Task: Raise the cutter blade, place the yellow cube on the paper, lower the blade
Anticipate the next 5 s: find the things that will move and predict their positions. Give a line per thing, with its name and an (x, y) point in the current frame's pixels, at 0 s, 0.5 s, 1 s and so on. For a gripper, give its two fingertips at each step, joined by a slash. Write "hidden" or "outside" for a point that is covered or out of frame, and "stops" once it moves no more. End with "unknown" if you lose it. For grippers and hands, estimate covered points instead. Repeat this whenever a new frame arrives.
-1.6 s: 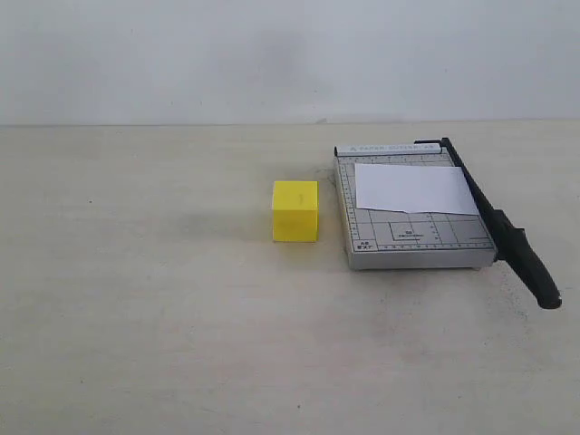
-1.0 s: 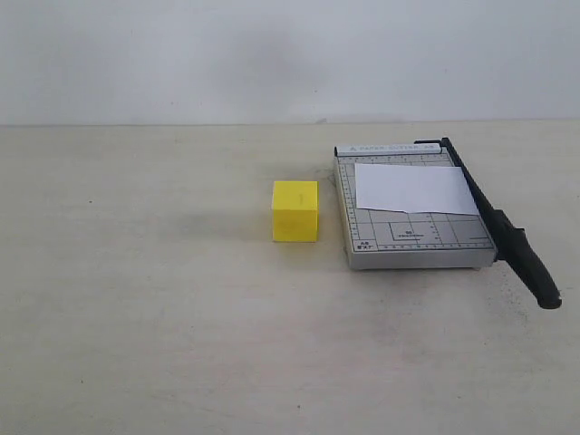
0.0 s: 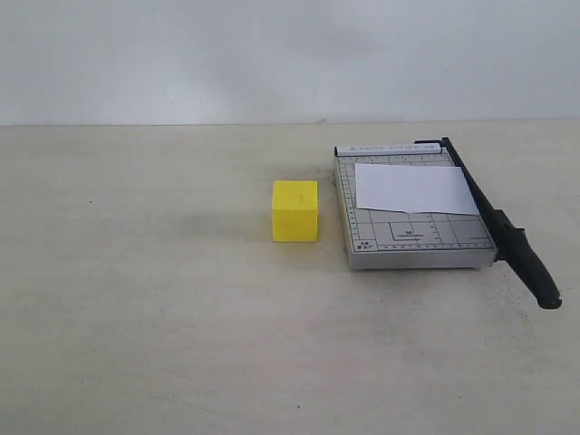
black cutter blade with handle: (505, 232) (505, 232) (505, 232) (506, 223) (514, 179) (519, 136) (520, 127) stops
robot's right gripper: outside (552, 219)/outside (541, 268)/(578, 272) (543, 265)/(564, 267) (556, 168)/(578, 170) (569, 93)/outside (562, 67)/outside outside outside outside outside

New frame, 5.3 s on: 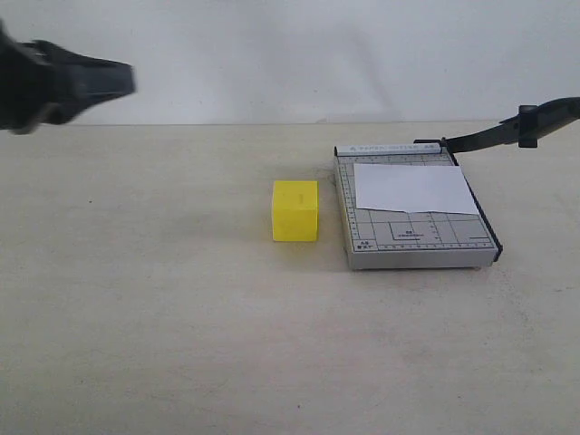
yellow cube: (295, 211) (295, 211) (295, 211) (295, 211) (295, 211) (295, 211) (295, 211) (295, 211) (296, 211) (296, 210) (293, 196)
white paper sheet: (414, 188) (414, 188) (414, 188) (441, 192) (458, 195) stops
robot's left gripper: (118, 79)/(121, 79) (361, 144)/(364, 145) (373, 179)/(375, 180) (413, 207)/(415, 209) (433, 205)/(436, 207) (407, 77)/(411, 77) (258, 149)/(263, 150) (228, 174)/(304, 180) (276, 160)/(349, 167) (280, 183)/(349, 197) (279, 184)/(322, 198)

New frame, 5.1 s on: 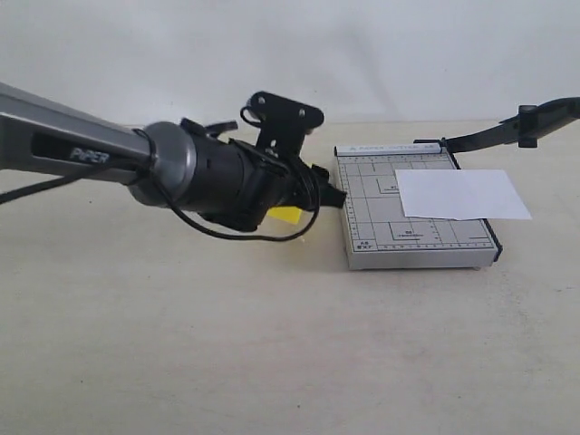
yellow cube: (292, 192) (403, 85) (410, 119) (416, 153) (421, 179) stops
robot's left gripper: (271, 164)/(315, 179) (389, 64)/(437, 77) (409, 142)/(442, 167) (415, 154)/(448, 178) (418, 156)/(449, 183) (416, 151)/(454, 183) (394, 51)/(408, 62) (258, 25)/(262, 26) outside outside outside

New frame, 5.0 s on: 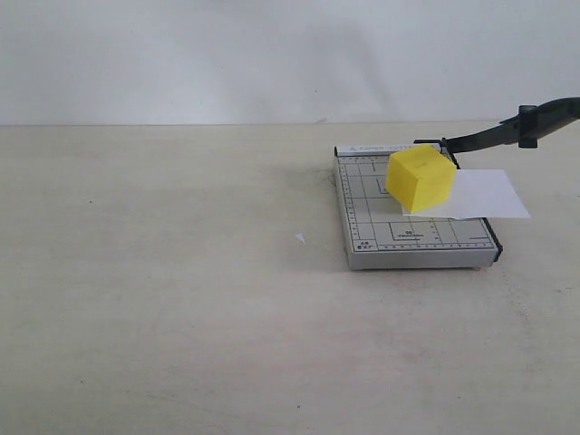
black cutter blade with handle: (520, 127) (520, 127) (520, 127) (520, 127) (520, 127) (520, 127) (520, 127) (521, 129) (518, 160) (508, 217) (504, 234)
robot's right gripper: outside outside outside outside outside outside (570, 85)/outside (576, 87)/outside (560, 150)/outside (525, 237)/(546, 239) (516, 261)/(536, 263)

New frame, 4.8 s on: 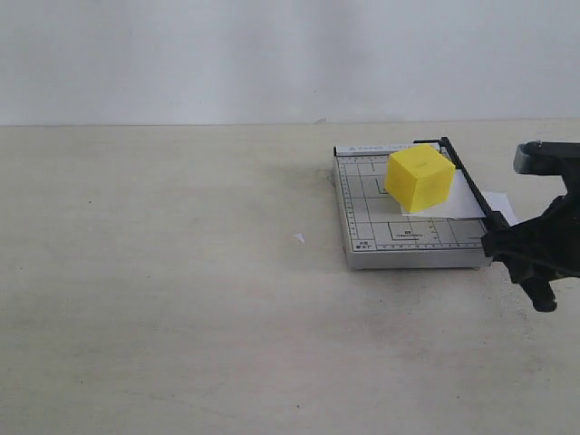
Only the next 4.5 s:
robot's right gripper: (518, 257)/(538, 259) (515, 261)/(535, 262) (498, 261)/(535, 267) (575, 148)/outside outside outside outside outside stops

